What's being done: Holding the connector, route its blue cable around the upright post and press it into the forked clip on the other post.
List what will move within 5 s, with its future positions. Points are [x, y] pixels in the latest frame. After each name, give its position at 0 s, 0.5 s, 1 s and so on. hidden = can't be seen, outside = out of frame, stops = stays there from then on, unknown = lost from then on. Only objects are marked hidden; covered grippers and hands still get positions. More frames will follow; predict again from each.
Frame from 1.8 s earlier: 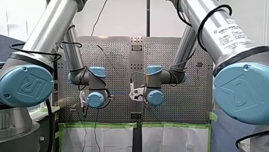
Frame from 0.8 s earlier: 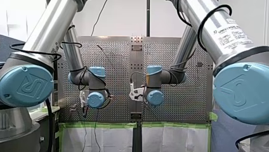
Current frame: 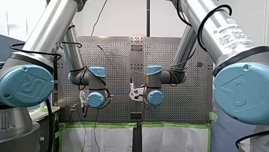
blue cable with connector: [95, 127] [95, 127] [95, 127] [95, 127] [95, 127] [94, 128] [92, 131] [91, 133] [91, 133] [90, 129] [91, 124]
robot's left gripper: [106, 93] [106, 93] [106, 93] [106, 93] [106, 93] [105, 94] [104, 101] [102, 108] [102, 109] [101, 101] [99, 93]
robot's right gripper: [144, 90] [144, 90] [144, 90] [144, 90] [144, 90] [144, 92] [145, 102] [145, 107] [145, 107] [139, 95] [140, 83]

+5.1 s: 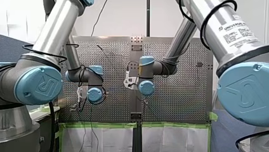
blue cable with connector: [91, 123] [97, 117] [97, 114] [97, 111] [95, 108] [93, 105] [92, 101] [92, 97] [89, 96] [86, 95] [85, 96]
robot's left gripper: [100, 91] [103, 82] [106, 74] [103, 69] [97, 60] [91, 56] [90, 49] [88, 42] [85, 36] [81, 36] [80, 40]
robot's right gripper: [140, 80] [140, 74] [140, 73] [138, 69] [139, 61] [135, 54] [132, 46] [131, 40] [130, 38] [127, 41] [127, 40]

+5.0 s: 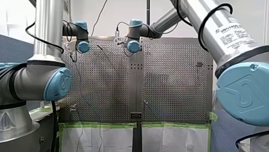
blue cable with connector: [85, 96] [86, 97] [86, 97] [90, 97] [92, 97] [93, 97] [94, 97] [91, 97] [89, 97] [90, 97] [94, 96]
robot's left gripper: [80, 40] [85, 49] [85, 52] [90, 52] [93, 56] [95, 56] [91, 61] [87, 60] [84, 59] [86, 58] [88, 58]
robot's right gripper: [127, 40] [127, 46] [127, 48] [127, 49] [127, 49] [126, 50] [127, 51] [127, 52] [129, 57] [131, 65] [135, 70]

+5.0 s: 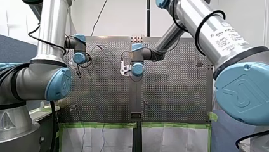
blue cable with connector: [94, 96] [96, 95] [97, 94] [97, 93] [100, 91] [105, 88] [108, 88] [110, 89] [111, 92] stops
robot's right gripper: [135, 70] [144, 77] [156, 82] [167, 88] [171, 97] [175, 113] [177, 122] [176, 126] [176, 138] [176, 136] [175, 126]

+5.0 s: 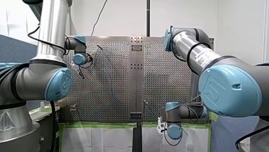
robot's left gripper: [89, 58] [89, 59] [91, 62] [86, 60] [81, 52] [83, 36] [88, 34] [91, 42] [92, 40] [93, 40] [90, 42]
robot's right gripper: [175, 126] [173, 117] [172, 104] [172, 98] [172, 99] [171, 99] stops

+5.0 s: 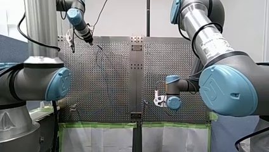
robot's left gripper: [90, 42] [90, 42] [91, 42] [92, 37] [99, 32] [107, 39] [112, 44] [112, 45] [107, 53] [99, 55] [95, 54]

